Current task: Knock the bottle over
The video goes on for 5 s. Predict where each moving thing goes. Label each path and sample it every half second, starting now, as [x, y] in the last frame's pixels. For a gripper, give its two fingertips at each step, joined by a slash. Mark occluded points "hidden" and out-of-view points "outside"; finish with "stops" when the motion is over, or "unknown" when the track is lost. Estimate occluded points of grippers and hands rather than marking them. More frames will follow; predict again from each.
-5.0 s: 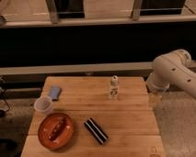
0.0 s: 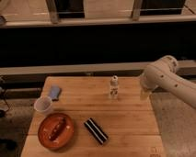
robot's right gripper: [143, 106]/[138, 85] [141, 105]/[138, 84] [140, 103]/[137, 83] [139, 99]/[136, 85] [136, 94]/[135, 85] [135, 92]/[133, 83] [134, 90]/[132, 82] [132, 87]/[131, 83] [130, 87]/[129, 83] [128, 86]/[128, 85] [127, 87]/[126, 86]

